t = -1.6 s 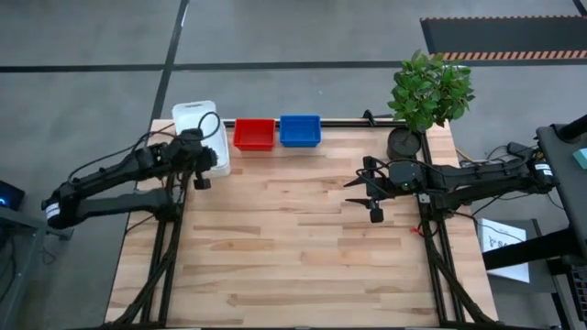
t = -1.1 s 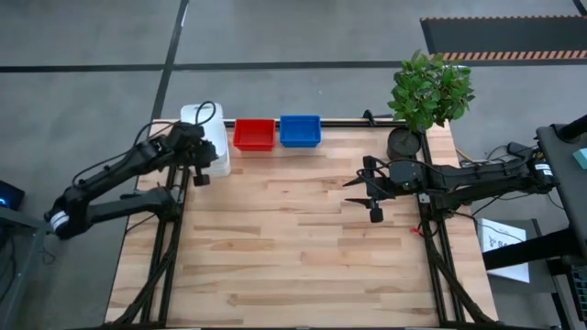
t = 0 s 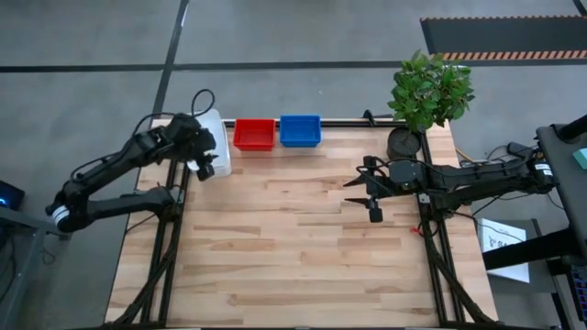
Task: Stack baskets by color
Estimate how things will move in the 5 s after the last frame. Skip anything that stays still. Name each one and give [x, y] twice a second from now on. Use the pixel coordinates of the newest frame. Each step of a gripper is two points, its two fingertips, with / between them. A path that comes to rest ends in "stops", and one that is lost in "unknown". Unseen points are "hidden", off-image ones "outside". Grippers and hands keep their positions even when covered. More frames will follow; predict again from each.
robot's left gripper: [215, 149]/[218, 155] [222, 151]/[225, 162] [224, 148]/[232, 155] [225, 152]/[232, 156] [226, 152]/[229, 153] [228, 145]/[228, 145] [220, 141]/[224, 143] [220, 139]/[229, 142] [222, 140]/[226, 141] stops

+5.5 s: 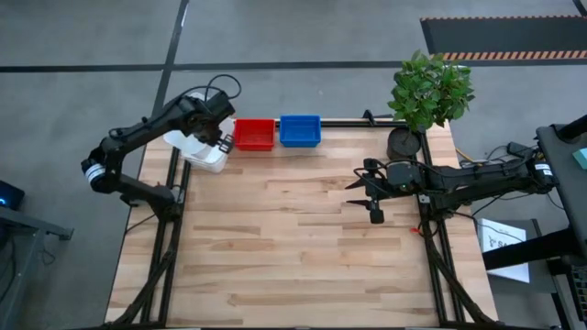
white plastic basket: [198, 126] [200, 128] [202, 129] [204, 131] [205, 132] [205, 132] [207, 133] [208, 135] stops
robot's left gripper: [213, 138]/[213, 138] [217, 141]/[217, 141] [218, 138]/[218, 138] [221, 139]/[221, 139] [223, 140]/[223, 140] [224, 140]/[224, 140] [222, 139]/[226, 140] [219, 137]/[229, 141] [224, 129]/[233, 136] [239, 150]/[245, 160] [241, 179]/[241, 185]

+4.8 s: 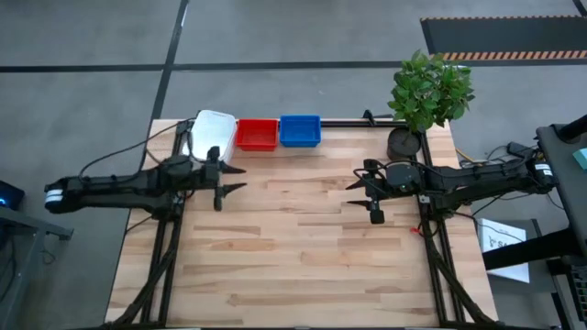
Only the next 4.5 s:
robot's left gripper: [246, 172]/[247, 183] [237, 189]/[237, 189] [233, 187]/[233, 188] [235, 189]/[235, 190] stops

